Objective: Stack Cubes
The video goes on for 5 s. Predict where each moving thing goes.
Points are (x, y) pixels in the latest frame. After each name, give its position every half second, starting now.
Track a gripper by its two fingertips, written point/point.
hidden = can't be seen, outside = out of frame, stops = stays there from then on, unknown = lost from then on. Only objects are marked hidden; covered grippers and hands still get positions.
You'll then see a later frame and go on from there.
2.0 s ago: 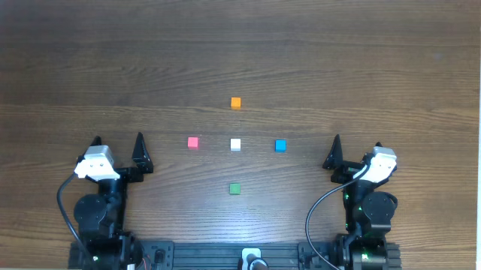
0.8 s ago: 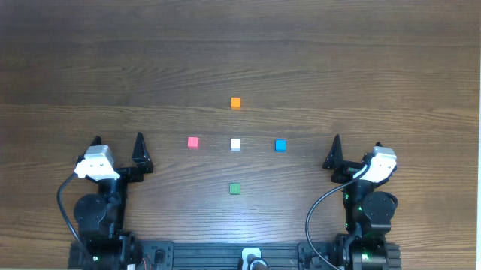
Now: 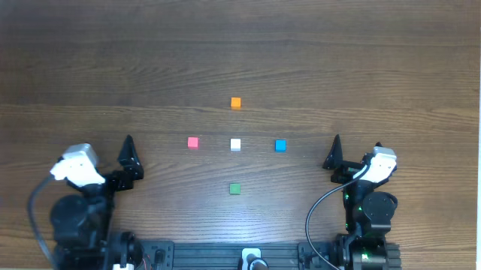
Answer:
robot's left gripper: (89, 143)/(129, 136) (136, 132)/(172, 127) (181, 145)/(212, 146) (177, 140)/(207, 139) (180, 142)/(208, 141) (180, 142)/(206, 141) (184, 144)/(205, 143) (190, 145)/(201, 144) (193, 145)/(200, 144) (199, 126)/(206, 126) (230, 126)/(237, 126)

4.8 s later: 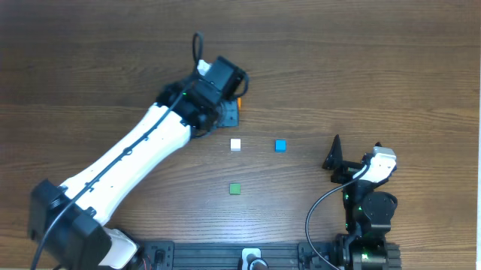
robot's left gripper: (220, 112)/(227, 112) (232, 135)/(239, 135) (235, 143)/(242, 142) (234, 145)/(241, 145) (233, 144)/(240, 143) (234, 143)/(241, 142) (233, 142)/(242, 142) (227, 143)/(249, 142) (227, 117)/(257, 114) (225, 96)/(251, 94) (228, 102)/(253, 102)

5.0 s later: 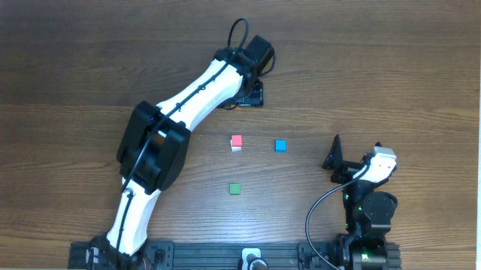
robot's left gripper: (228, 102)/(253, 102) (225, 102)/(249, 100) (227, 107)/(249, 106) (233, 107)/(243, 107) (234, 107)/(241, 107) (235, 105)/(243, 104) (238, 134)/(246, 134) (235, 140)/(243, 139) (237, 139)/(244, 138) (236, 141)/(243, 140) (235, 142)/(242, 142)

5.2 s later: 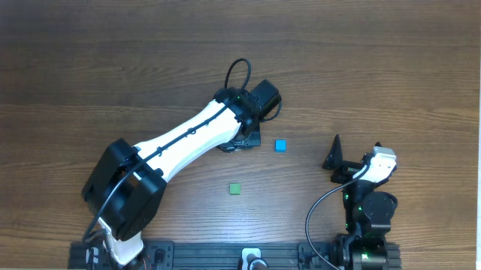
robot's left gripper: (235, 142)/(242, 142) (236, 141)/(243, 140) (235, 141)/(243, 140) (234, 141)/(241, 141) (231, 142)/(243, 141) (225, 138)/(254, 135) (151, 58)/(181, 39) (64, 29)/(112, 14) (72, 80)/(116, 76) (97, 122)/(136, 123) (109, 128)/(147, 131)

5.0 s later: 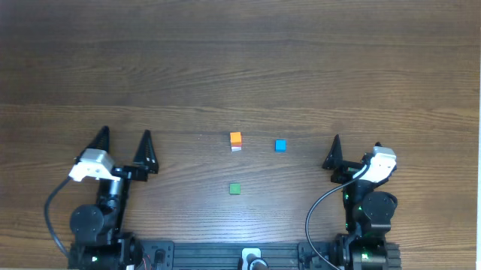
robot's left gripper: (109, 128)/(147, 131) (120, 132)/(158, 138) stops
robot's right gripper: (337, 137)/(375, 144) (337, 137)/(375, 144) (337, 137)/(375, 144) (343, 136)/(381, 145) (333, 138)/(371, 141) (336, 126)/(380, 125) (268, 148)/(301, 137) (219, 195)/(256, 188) (215, 201)/(253, 199) (208, 196)/(245, 194) (213, 195)/(248, 193)

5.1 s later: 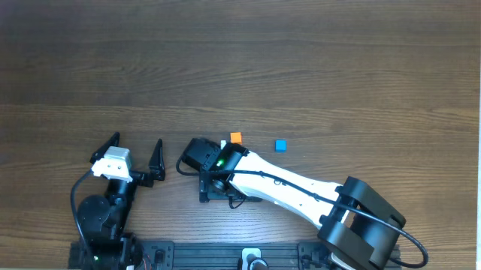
robot's right gripper: (212, 193)/(248, 193) (216, 190)/(251, 192) (220, 190)/(254, 191) (219, 189)/(251, 189) (225, 191)/(249, 191) (231, 191)/(239, 191) (239, 191)/(240, 191) (251, 192)/(254, 192) (237, 150)/(241, 150) (229, 142)/(232, 142) (230, 141)/(234, 140)

